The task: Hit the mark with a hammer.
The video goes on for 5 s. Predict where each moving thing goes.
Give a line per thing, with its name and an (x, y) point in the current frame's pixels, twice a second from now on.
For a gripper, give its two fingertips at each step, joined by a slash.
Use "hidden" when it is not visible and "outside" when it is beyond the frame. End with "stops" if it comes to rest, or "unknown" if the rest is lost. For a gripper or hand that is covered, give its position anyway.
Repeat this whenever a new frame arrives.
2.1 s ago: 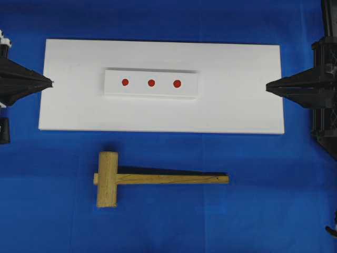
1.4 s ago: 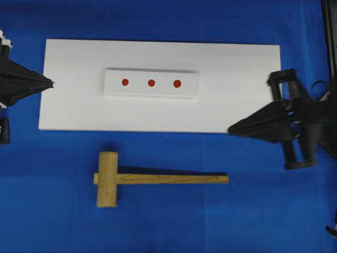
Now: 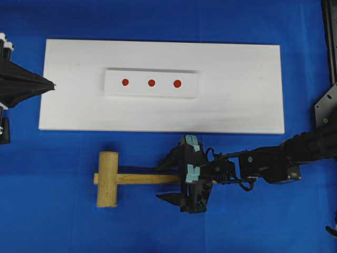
wooden mallet: (161, 179) (161, 179) (163, 178) (167, 173) (172, 137) (172, 103) (167, 97) (167, 93) (167, 92) (166, 91) (165, 90)
left gripper: (55, 84)/(55, 89) (55, 84)/(55, 89) (54, 84)/(54, 88) (54, 84)/(54, 89) (54, 85)/(54, 89) (54, 85)/(54, 90) (54, 85)/(54, 90) (54, 83)/(53, 91) (57, 75)/(52, 100) (76, 67)/(75, 99) (95, 64)/(96, 94)
right gripper: (156, 169)/(156, 196) (155, 170)/(154, 187) (155, 170)/(155, 182) (157, 164)/(158, 176) (161, 130)/(162, 142) (162, 95)/(163, 108) (158, 84)/(162, 99) (156, 79)/(162, 93) (156, 77)/(162, 92) (156, 75)/(161, 90) (155, 74)/(160, 88)

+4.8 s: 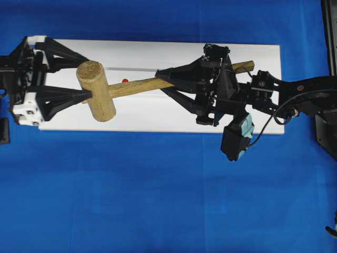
wooden mallet: (165, 90) (165, 90) (165, 90) (163, 91) (160, 90) (159, 91) (158, 92) (158, 92) (158, 93) (174, 91) (201, 88)
left gripper: (91, 63)/(92, 95) (100, 65)/(102, 92) (110, 67)/(112, 89) (116, 70)/(117, 89) (116, 75)/(116, 97) (116, 80)/(115, 104) (116, 82)/(115, 105) (116, 82)/(114, 106) (116, 83)/(114, 107) (104, 78)/(102, 111) (73, 76)/(70, 111)
right gripper: (155, 74)/(160, 89) (155, 74)/(160, 88) (155, 74)/(160, 88) (156, 68)/(161, 91) (158, 70)/(161, 101) (157, 76)/(158, 106) (154, 81)/(154, 105) (152, 86)/(152, 101) (150, 90)/(150, 99) (165, 88)/(165, 96) (192, 87)/(190, 96)

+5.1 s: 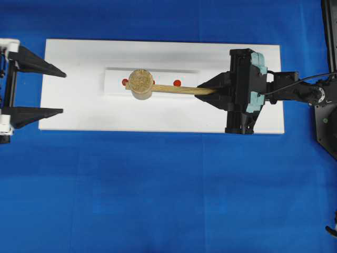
wooden mallet: (206, 87) (201, 71) (195, 68) (183, 73) (178, 76) (189, 73) (206, 66) (207, 78) (230, 71) (237, 78) (238, 82)
right gripper: (197, 87)/(195, 96) (195, 70)/(192, 79) (189, 68)/(185, 77) (178, 73)/(175, 83) (173, 77)/(170, 85) (183, 73)/(180, 82) (200, 66)/(196, 76) (201, 79)/(197, 88) (224, 71)/(218, 81) (231, 78)/(225, 88) (232, 82)/(227, 92)

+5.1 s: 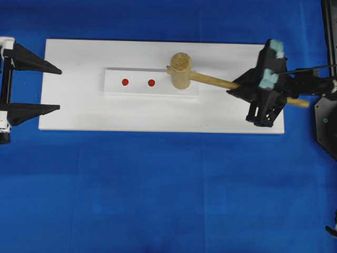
wooden mallet: (238, 82) (241, 74) (226, 84) (197, 89) (169, 95) (168, 95) (168, 95) (168, 95) (168, 97) (166, 101) (160, 106)
left gripper: (62, 72)/(60, 107) (62, 72)/(60, 108) (62, 72)/(60, 108) (64, 72)/(63, 107) (67, 72)/(66, 106) (103, 75)/(103, 109) (118, 75)/(118, 108) (119, 78)/(119, 103) (116, 81)/(117, 102) (112, 84)/(115, 103) (112, 93)/(114, 99)
right gripper: (232, 82)/(226, 92) (236, 75)/(229, 86) (219, 85)/(213, 95) (191, 90)/(187, 100) (163, 95)/(160, 105) (163, 95)/(160, 105) (163, 95)/(160, 105) (163, 95)/(160, 105) (162, 92)/(159, 109) (159, 88)/(158, 116) (158, 84)/(158, 114)

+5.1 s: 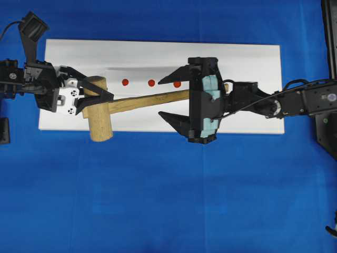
wooden mallet: (158, 107) (155, 112) (155, 115) (160, 113) (173, 108) (194, 102) (194, 112) (189, 157) (172, 176) (164, 183) (163, 183)
left gripper: (113, 95)/(114, 98) (113, 100)/(113, 104) (113, 102)/(113, 106) (110, 100)/(112, 106) (102, 96)/(106, 106) (72, 92)/(75, 103) (70, 84)/(74, 103) (70, 77)/(72, 104) stops
right gripper: (157, 83)/(158, 113) (154, 92)/(157, 115) (153, 99)/(157, 113) (157, 99)/(161, 112) (168, 99)/(170, 111) (190, 95)/(191, 108) (192, 106)/(191, 118) (190, 151)/(189, 164) (173, 171)/(173, 184) (163, 176)/(163, 188) (162, 176)/(162, 188)

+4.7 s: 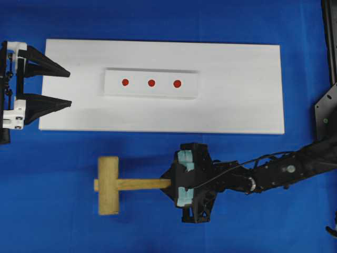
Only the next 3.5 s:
left gripper: (71, 74)/(72, 103) (70, 74)/(71, 103) (69, 74)/(71, 103) (69, 74)/(70, 103) (69, 74)/(70, 103) (69, 74)/(70, 103) (67, 73)/(68, 103) (54, 68)/(53, 103)
right gripper: (160, 177)/(160, 189) (164, 174)/(164, 187) (164, 174)/(164, 187) (162, 166)/(162, 190) (162, 158)/(162, 187) (171, 90)/(165, 120) (209, 75)/(204, 106) (257, 73)/(254, 106)

